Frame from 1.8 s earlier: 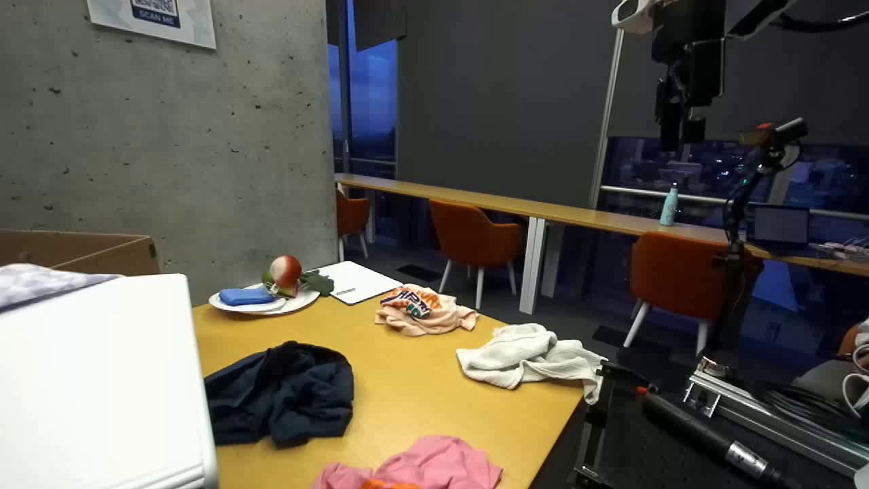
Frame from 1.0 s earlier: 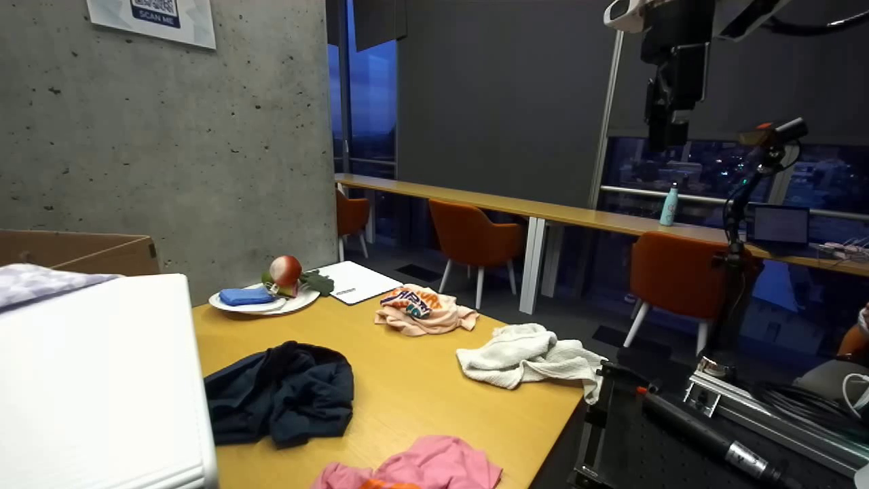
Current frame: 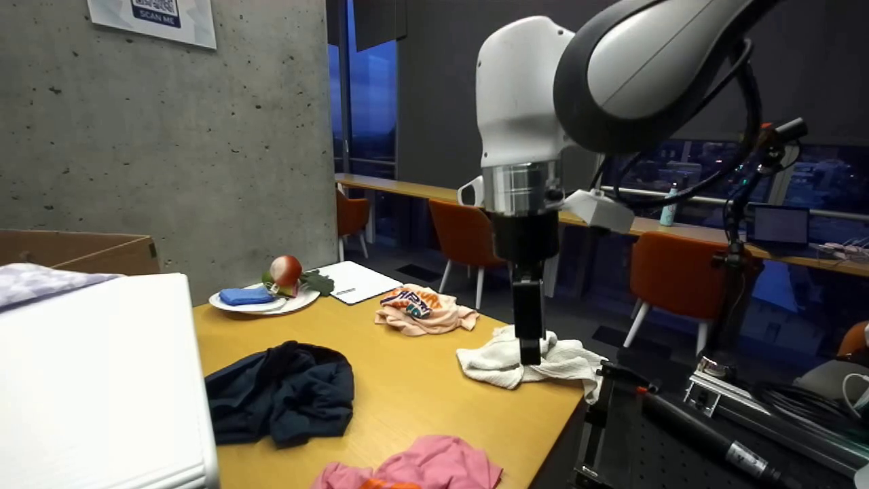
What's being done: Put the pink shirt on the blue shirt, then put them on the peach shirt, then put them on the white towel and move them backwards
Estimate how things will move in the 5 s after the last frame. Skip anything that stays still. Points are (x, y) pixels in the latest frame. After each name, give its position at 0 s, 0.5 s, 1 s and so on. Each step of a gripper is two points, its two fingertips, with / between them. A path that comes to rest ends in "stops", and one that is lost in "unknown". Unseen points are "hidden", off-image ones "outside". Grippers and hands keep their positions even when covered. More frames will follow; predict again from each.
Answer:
pink shirt: (414, 474) (414, 474) (414, 474) (414, 476) (411, 474) (404, 453) (395, 380) (360, 337) (331, 355) (321, 372) (318, 370)
gripper: (530, 325)/(531, 360) (491, 391)/(486, 436) (452, 447)/outside (448, 483)/outside outside (425, 440)/(424, 443) (408, 338)/(407, 340) (372, 311)/(371, 313) (318, 317)/(316, 319) (301, 358)/(297, 362) (301, 305)/(274, 325)

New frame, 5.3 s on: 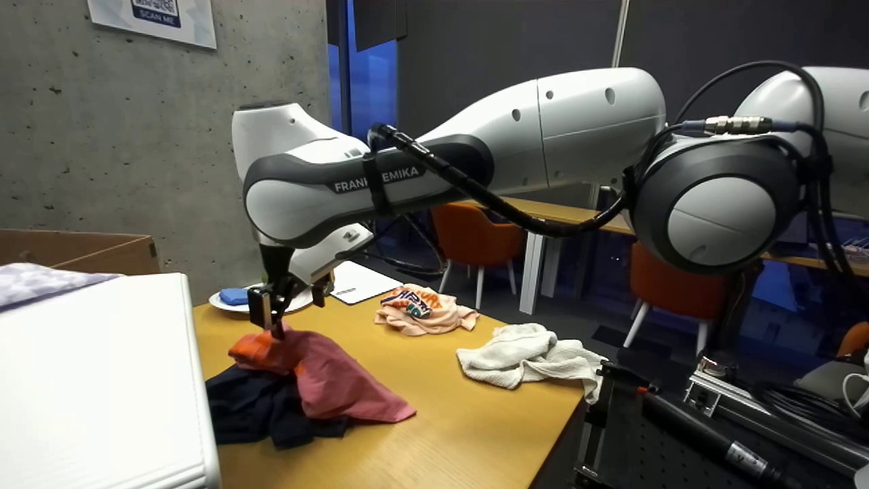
pink shirt: (318, 371) (319, 385) (323, 390) (327, 384) (351, 357) (379, 295) (403, 261) (428, 289) (436, 297) (436, 295) (436, 310)
dark blue shirt: (276, 398) (274, 402) (274, 402) (278, 397) (304, 376) (346, 335) (370, 307) (385, 315) (391, 316) stops
gripper: (319, 304)/(282, 333) (328, 362)/(292, 399) (337, 382)/(305, 417) (335, 391)/(322, 405) (358, 361)/(351, 368) (384, 299)/(377, 304) (408, 263)/(401, 267) (433, 293)/(427, 298) (441, 301)/(435, 306) (441, 298)/(435, 302) (439, 318)/(432, 322)

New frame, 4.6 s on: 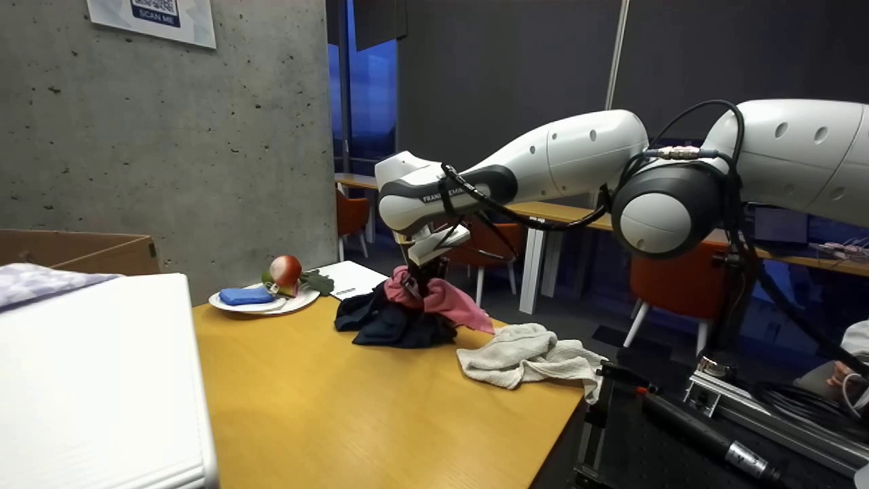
pink shirt: (436, 296) (436, 314) (425, 296) (414, 275) (408, 257) (437, 258) (443, 274) (443, 294) (441, 306) stops
dark blue shirt: (392, 315) (390, 321) (383, 316) (377, 310) (374, 303) (398, 297) (402, 300) (401, 305) (398, 308) stops
gripper: (441, 301)/(435, 306) (439, 322)/(431, 326) (418, 334)/(410, 337) (385, 322)/(375, 324) (412, 256)/(404, 257) (442, 252)/(435, 254) (446, 300)/(438, 302) (453, 301)/(435, 306) (457, 281)/(425, 291) (456, 277)/(427, 293) (457, 284)/(429, 302)

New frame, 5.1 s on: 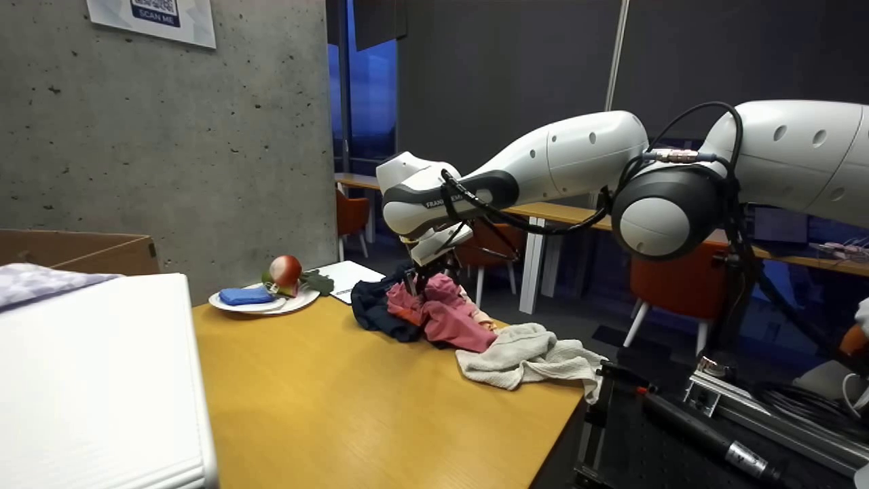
pink shirt: (439, 310) (438, 310) (438, 314) (440, 319) (437, 328) (430, 338) (423, 349) (414, 358) (434, 398) (450, 406) (456, 382)
dark blue shirt: (395, 310) (394, 310) (394, 310) (395, 311) (389, 316) (378, 325) (367, 334) (355, 359) (352, 399) (362, 406) (377, 386)
peach printed shirt: (451, 315) (451, 315) (452, 316) (453, 317) (451, 321) (448, 327) (444, 333) (434, 347) (437, 374) (446, 382) (455, 374)
gripper: (457, 284)/(429, 302) (442, 274)/(414, 289) (436, 295)/(407, 306) (441, 305)/(411, 316) (445, 318)/(422, 327) (436, 325)/(424, 329) (417, 340)/(404, 344) (400, 335)/(385, 339) (407, 379)/(390, 385) (434, 417)/(419, 426) (429, 386)/(414, 394)

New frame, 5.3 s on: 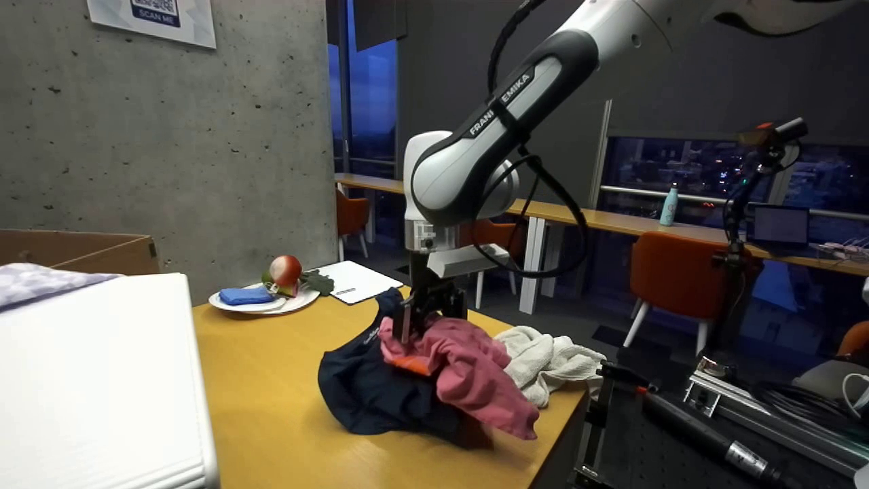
pink shirt: (459, 369) (502, 314) (555, 321) (580, 348) (583, 369) (585, 380) (585, 380) (585, 383) (581, 384) (575, 382) (548, 372)
dark blue shirt: (386, 376) (433, 328) (484, 338) (504, 354) (501, 356) (500, 357) (500, 356) (502, 356) (502, 355) (500, 353) (480, 343)
peach printed shirt: (459, 369) (488, 348) (528, 363) hidden hidden hidden hidden hidden hidden hidden hidden
white towel: (539, 365) (535, 371) (532, 376) (530, 378) (528, 379) (526, 378) (525, 378) (525, 378) (525, 377) (521, 375) (499, 366)
gripper: (441, 348)/(426, 354) (482, 287)/(468, 291) (533, 293)/(520, 299) (569, 327)/(556, 334) (555, 347)/(544, 353) (562, 340)/(536, 352) (572, 333)/(541, 349) (569, 355)/(538, 371) (563, 364)/(535, 377) (552, 371)/(538, 376) (528, 359)/(520, 362)

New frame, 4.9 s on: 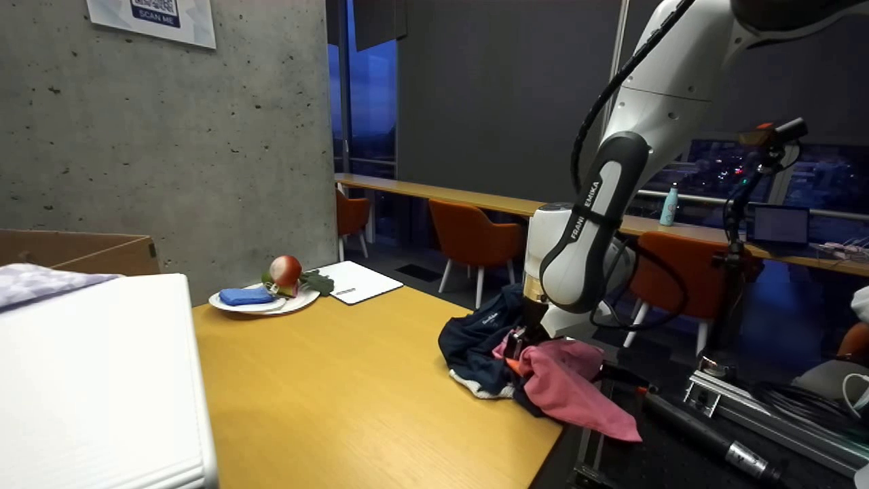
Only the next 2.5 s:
pink shirt: (563, 379) (503, 354) (453, 321) (400, 290) (362, 326) (357, 365)
dark blue shirt: (492, 348) (447, 331) (399, 305) (345, 278) (301, 314) (297, 348)
white towel: (511, 369) (466, 355) (426, 341) (387, 319) (353, 357) (352, 378)
gripper: (538, 364)/(530, 368) (491, 334)/(482, 337) (440, 299)/(431, 300) (393, 266)/(383, 267) (352, 298)/(341, 299) (352, 345)/(340, 348)

